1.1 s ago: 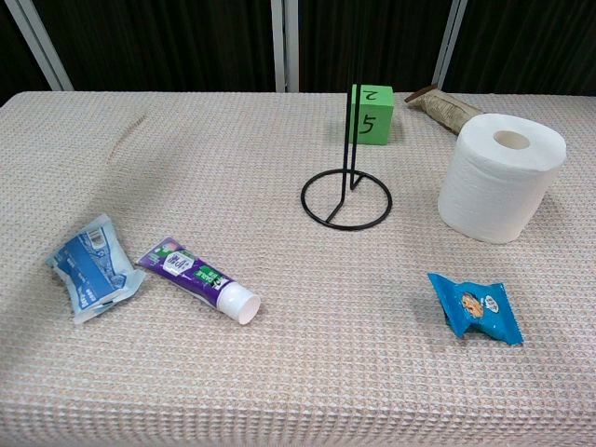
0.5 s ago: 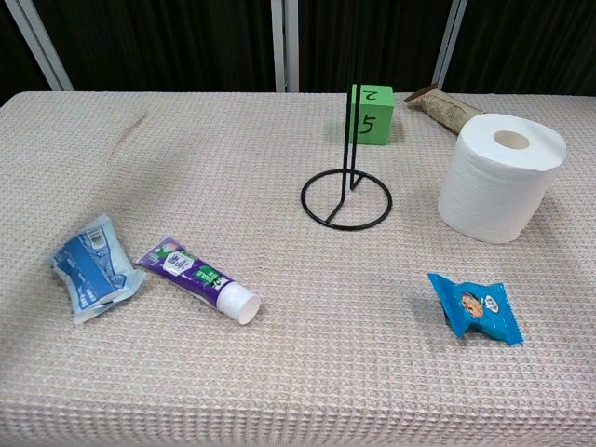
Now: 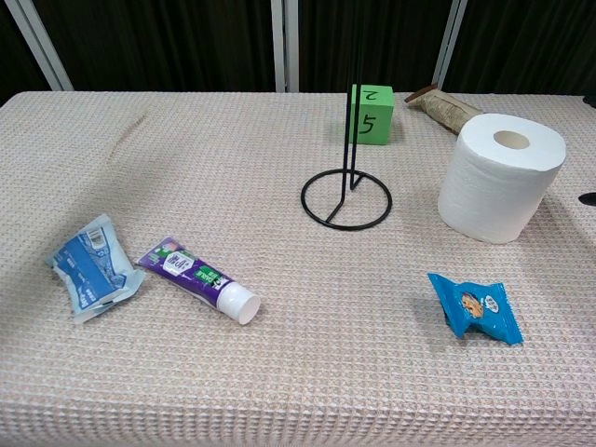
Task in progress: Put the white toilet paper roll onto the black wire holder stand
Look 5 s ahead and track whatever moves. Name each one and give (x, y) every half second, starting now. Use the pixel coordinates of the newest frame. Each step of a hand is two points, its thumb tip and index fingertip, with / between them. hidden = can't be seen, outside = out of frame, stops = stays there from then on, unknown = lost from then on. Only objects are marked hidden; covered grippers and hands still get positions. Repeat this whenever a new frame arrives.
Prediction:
white toilet paper roll: (500, 177) (496, 176) (487, 175) (489, 181) (508, 129) (531, 60) hidden hidden (352, 4) (360, 28) (365, 69)
black five-fingered robot hand: (580, 198)/(584, 100) (531, 191)/(549, 104) (509, 189)/(524, 112) (498, 201)/(510, 129) (528, 143)/(537, 76) (566, 71)/(570, 5) outside outside outside (365, 11)/(382, 4) (369, 67)/(386, 28)

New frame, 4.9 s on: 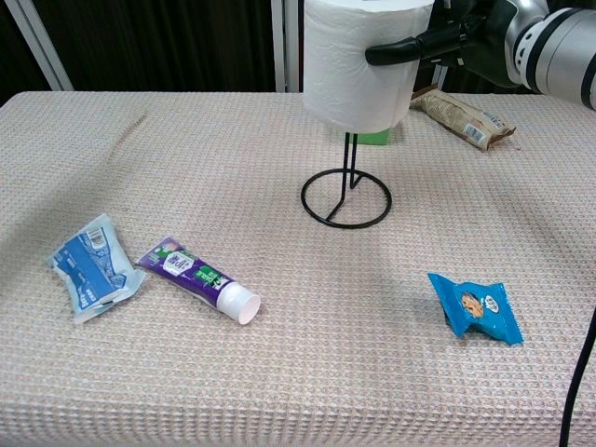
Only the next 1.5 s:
white toilet paper roll: (363, 59) (368, 112) (353, 161) (350, 163)
black five-fingered robot hand: (367, 56)/(384, 19) (377, 104)/(392, 57) (408, 128)/(417, 55) (508, 145)/(504, 34)

